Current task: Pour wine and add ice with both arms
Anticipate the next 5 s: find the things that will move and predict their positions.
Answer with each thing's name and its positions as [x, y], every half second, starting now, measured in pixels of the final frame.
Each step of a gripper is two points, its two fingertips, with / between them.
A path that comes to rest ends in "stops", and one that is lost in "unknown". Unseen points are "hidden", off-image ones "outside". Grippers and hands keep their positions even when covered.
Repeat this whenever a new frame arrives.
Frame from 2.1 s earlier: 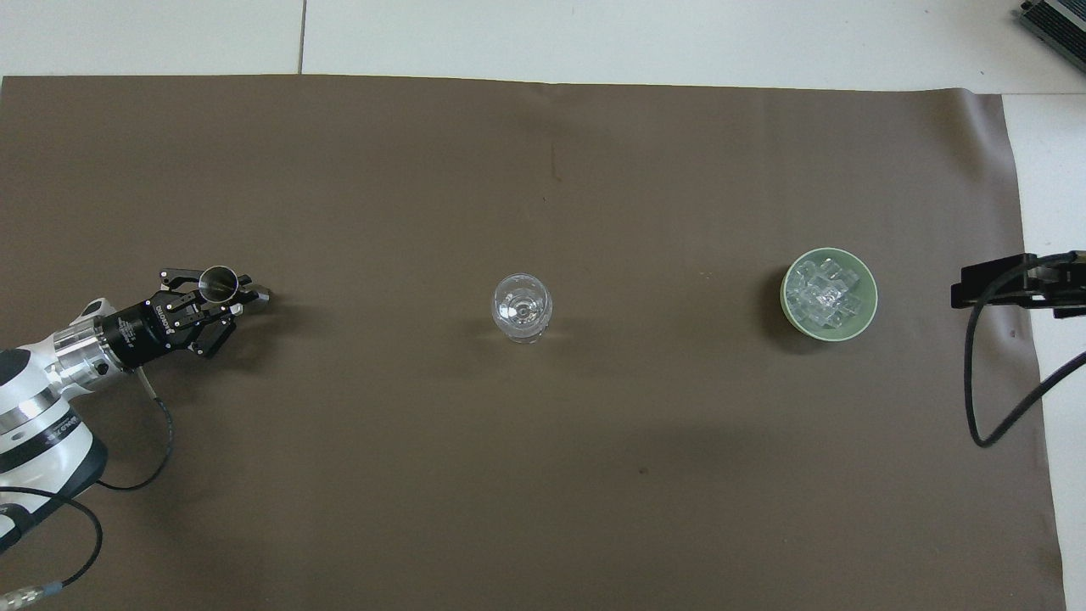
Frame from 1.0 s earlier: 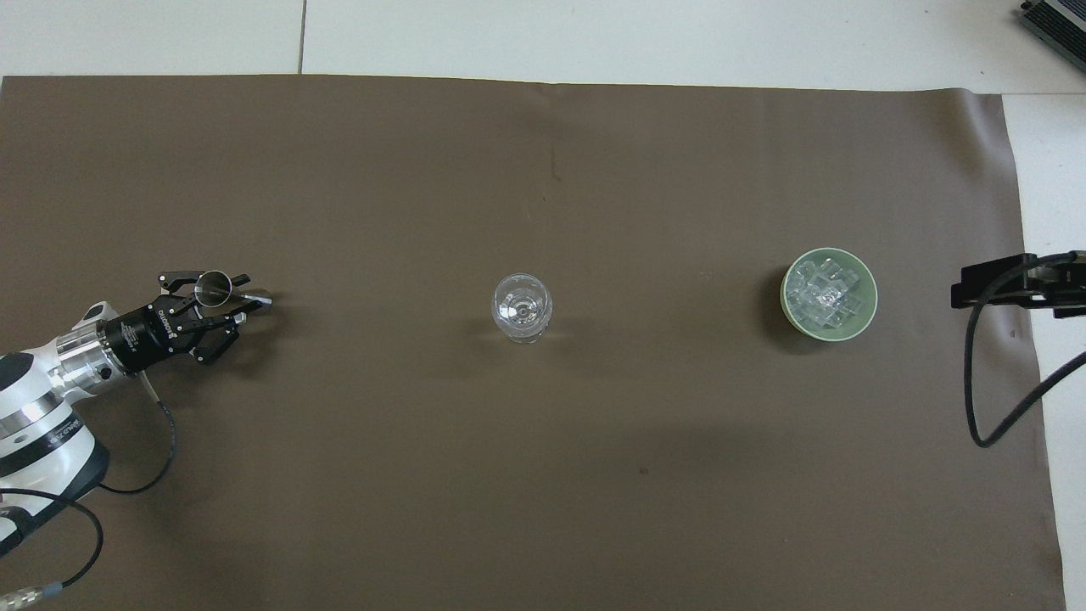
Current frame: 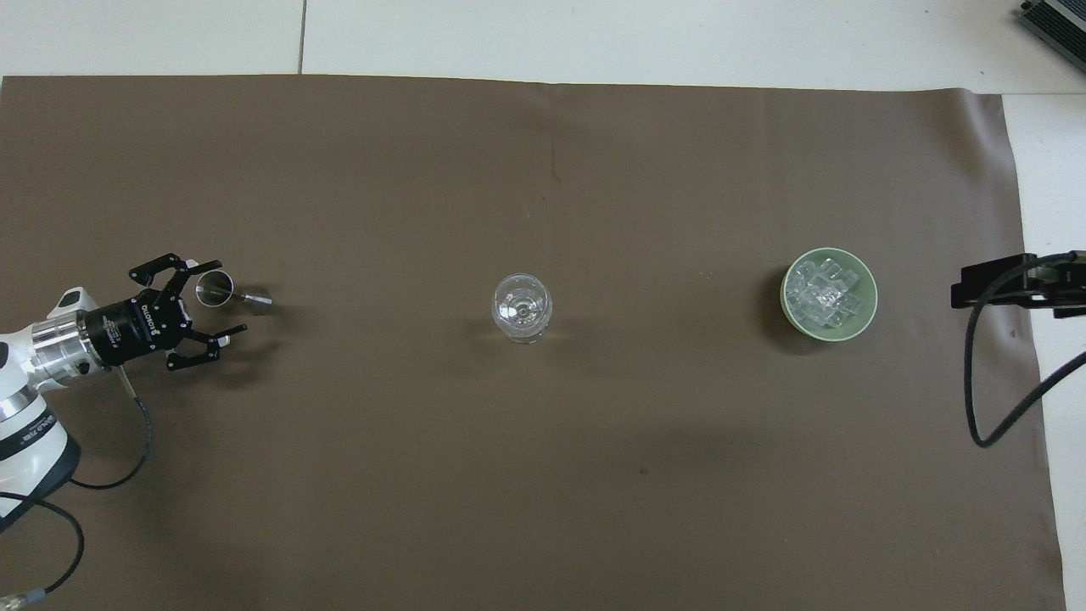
robot's left gripper: [214, 266]/[236, 325] [191, 274]/[211, 334] [168, 264]/[181, 328] [166, 245]/[160, 310] [183, 247]/[145, 304] [180, 205]/[114, 248] [191, 199]/[100, 225] [162, 236]/[64, 250] [130, 286]/[32, 297] [92, 292]/outside [93, 295]/outside
robot's right gripper: [1056, 305]/[960, 296] [1047, 297]/[954, 287] [1007, 302]/[921, 296] [955, 298]/[879, 308] [894, 284]/[830, 301] [862, 282]/[806, 304] [846, 288]/[810, 303] [837, 290]/[810, 302] [831, 292]/[816, 299] [854, 275]/[837, 281] [820, 252]/[800, 254]

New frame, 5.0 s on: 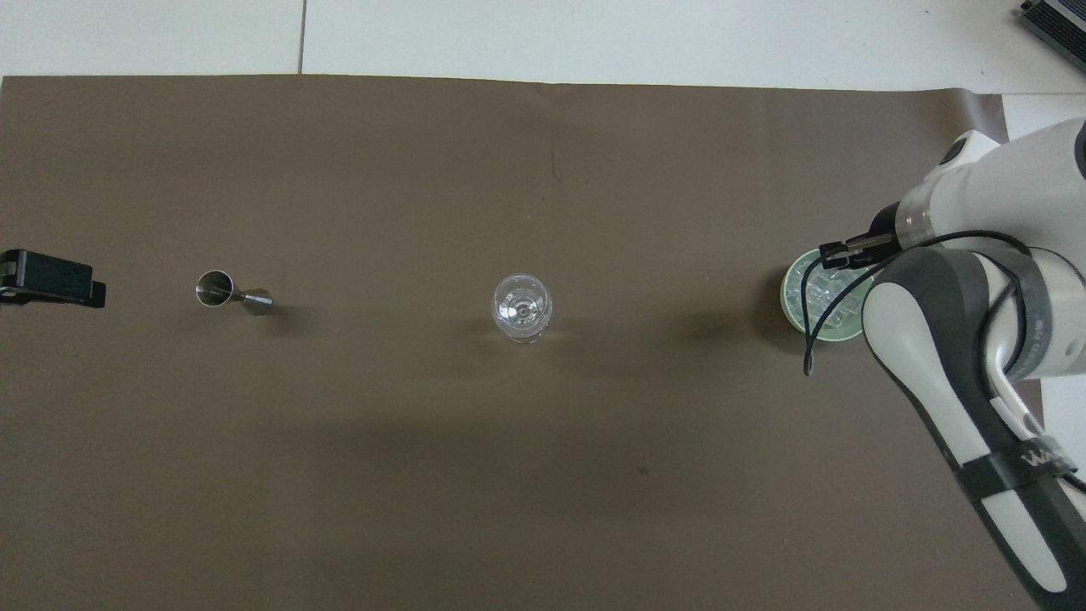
robot's right gripper: [828, 254]/[808, 256] [730, 254]/[708, 253] [613, 259]/[592, 254] [546, 274]/[525, 268] [520, 292]/[500, 286] [526, 291]/[506, 286] [528, 293]/[507, 288] [536, 295]/[500, 286] [560, 277]/[500, 260] [711, 229]/[634, 208] [832, 248]/[745, 232]

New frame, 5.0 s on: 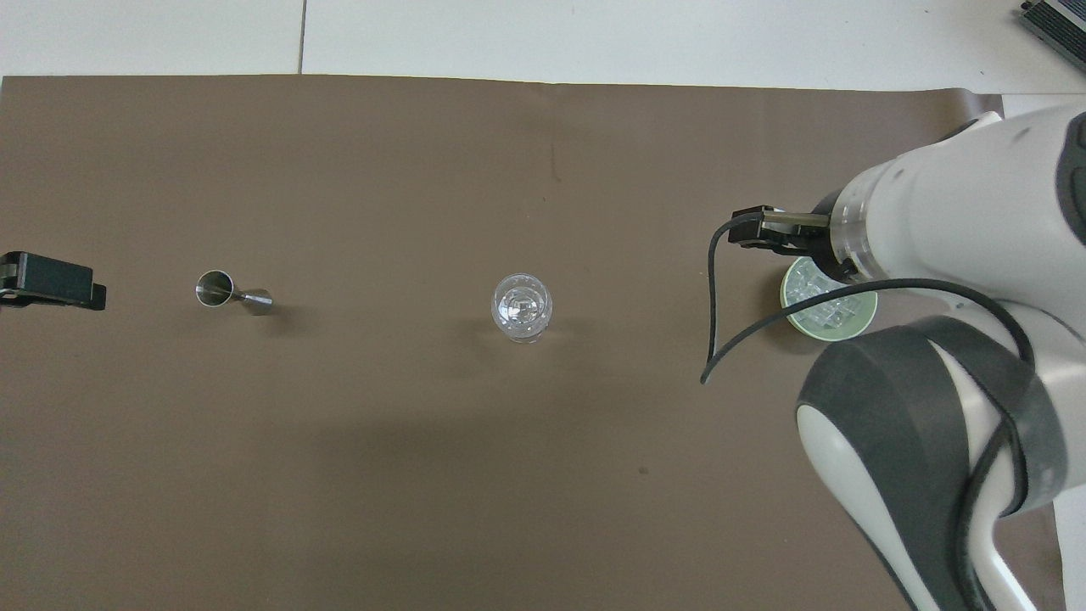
robot's right gripper: [836, 250]/[749, 234] [896, 269]/[804, 255] [926, 253]/[837, 241] [975, 248]/[883, 240] [978, 248]/[888, 239] [1015, 254]/[920, 241] [1053, 272]/[956, 256] [1069, 281]/[972, 262] [1077, 294]/[979, 276] [1059, 305]/[965, 287] [1066, 305]/[971, 287]

